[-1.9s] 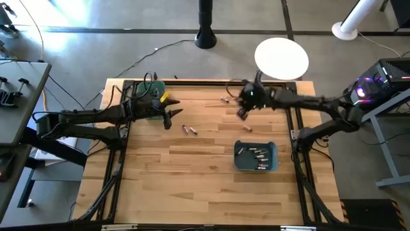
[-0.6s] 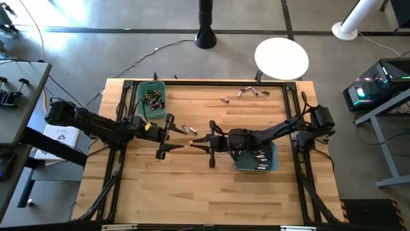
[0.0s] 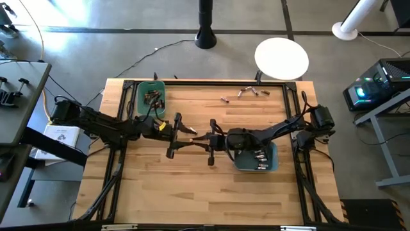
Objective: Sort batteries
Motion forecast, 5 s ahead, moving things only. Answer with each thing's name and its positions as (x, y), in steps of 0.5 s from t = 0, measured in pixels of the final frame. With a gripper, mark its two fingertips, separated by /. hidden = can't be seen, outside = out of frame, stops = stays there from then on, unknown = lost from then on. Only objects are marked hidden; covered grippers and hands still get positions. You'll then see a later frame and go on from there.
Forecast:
black and copper battery: (265, 92) (265, 92) (265, 92) (265, 92) (265, 92) hidden hidden hidden hidden (209, 114) (203, 121)
robot's left gripper: (196, 134)/(195, 144) (196, 139)/(196, 141) (175, 112)/(175, 113) (154, 99)/(155, 100) (154, 100)/(157, 103) (154, 94)/(159, 98) (162, 96)/(166, 102) (166, 100)/(169, 107) (167, 101)/(171, 107) (178, 99)/(181, 106) (193, 117)/(193, 126)
robot's right gripper: (191, 142)/(191, 141) (194, 143)/(194, 138) (208, 141)/(211, 132) (204, 143)/(207, 134) (228, 122)/(234, 115) (259, 105)/(267, 101) (262, 95)/(268, 92) (264, 95)/(266, 94) (263, 98)/(263, 97) (228, 110)/(228, 110) (200, 125)/(200, 125)

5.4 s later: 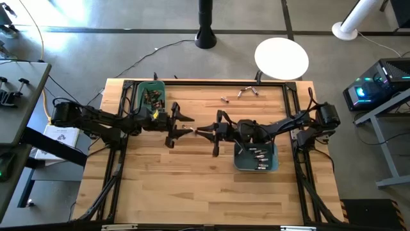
robot's left gripper: (194, 121)/(193, 130) (198, 118)/(198, 127) (198, 121)/(197, 129) (197, 123)/(197, 133) (199, 127)/(198, 137) (199, 129)/(198, 136) (198, 135)/(198, 137) (197, 135)/(197, 137) (174, 99)/(175, 100) (157, 94)/(158, 95) (154, 95)/(155, 97)
robot's right gripper: (196, 131)/(196, 130) (196, 132)/(196, 131) (202, 129)/(202, 128) (199, 129)/(199, 128) (198, 131)/(198, 130) (198, 133)/(198, 132) (197, 136)/(197, 135) (198, 143)/(199, 135) (205, 147)/(206, 137) stops

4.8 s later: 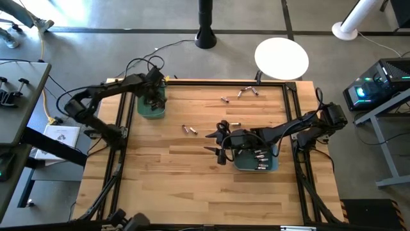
robot's left gripper: (154, 95)/(155, 96) (152, 91)/(156, 94) (156, 86)/(161, 90) (175, 115)/(177, 121) (179, 120)/(181, 126) (178, 120)/(180, 126) (179, 119)/(181, 125) (179, 118)/(181, 124) (183, 131)/(182, 138) (184, 127)/(183, 133) (185, 126)/(183, 131)
robot's right gripper: (204, 147)/(206, 138) (204, 146)/(206, 136) (194, 137)/(197, 128) (192, 132)/(196, 126) (196, 130)/(197, 129) (237, 152)/(238, 151) (267, 158)/(268, 157) (265, 153)/(268, 148) (241, 143)/(244, 137) (215, 151)/(216, 144) (218, 153)/(220, 146)

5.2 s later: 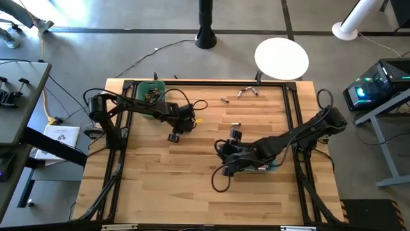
silver battery: hidden (197, 135) (197, 135) (197, 135) (197, 136) (197, 136) (196, 137) (211, 142) (234, 148) (245, 167) (245, 167)
robot's left gripper: (184, 129)/(184, 130) (199, 135)/(199, 136) (198, 137)/(198, 138) (198, 136)/(198, 137) (198, 136)/(198, 137) (199, 136)/(198, 138) (199, 139)/(198, 140) (199, 136)/(198, 140) stops
robot's right gripper: (217, 153)/(219, 146) (213, 148)/(216, 142) (188, 153)/(188, 147) (198, 136)/(200, 130) (209, 134)/(210, 128) (196, 138)/(197, 128) (194, 138)/(194, 137) (201, 139)/(201, 137) (243, 150)/(244, 148) (249, 148)/(251, 146) (238, 125)/(242, 119)

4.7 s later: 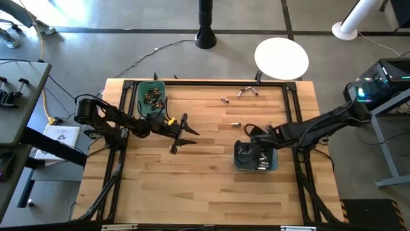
silver battery: (245, 167) (245, 167) (245, 160) (245, 155) hidden hidden hidden (253, 155) stops
silver battery: (236, 124) (236, 124) (236, 124) hidden hidden hidden hidden (259, 158) stops
robot's left gripper: (200, 136)/(198, 143) (200, 136)/(198, 143) (200, 137)/(198, 144) (200, 137)/(198, 144) (203, 131)/(203, 137) (218, 114)/(217, 122) (223, 106)/(222, 116) (199, 109)/(200, 117) (185, 117)/(187, 125) stops
robot's right gripper: (251, 147)/(254, 142) (236, 119)/(239, 113) (236, 126)/(237, 120) (240, 118)/(240, 117) (253, 155)/(253, 154) (255, 158)/(256, 156) (251, 160)/(255, 153) (224, 116)/(229, 110) (224, 102)/(228, 97) (225, 104)/(227, 102) (231, 117)/(231, 116)

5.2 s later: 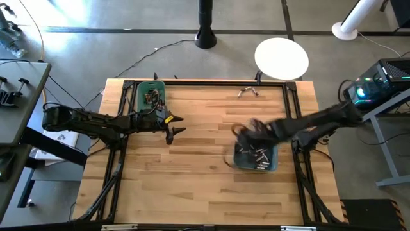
silver battery: (255, 91) (255, 91) (255, 91) (255, 91) hidden hidden hidden hidden hidden (255, 151) (255, 151)
robot's left gripper: (184, 120)/(186, 129) (187, 120)/(188, 129) (187, 119)/(188, 128) (187, 116)/(188, 126) (183, 99)/(187, 109) (181, 95)/(185, 105) (183, 98)/(186, 108) (188, 119)/(189, 129) stops
robot's right gripper: (242, 141)/(242, 140) (258, 158)/(259, 157) (257, 151)/(260, 146) (245, 106)/(249, 102) (254, 94)/(259, 93) (252, 95)/(256, 94) (253, 97)/(253, 96) (248, 133)/(248, 132) (261, 159)/(261, 158) (258, 154)/(262, 149) (240, 100)/(245, 98)

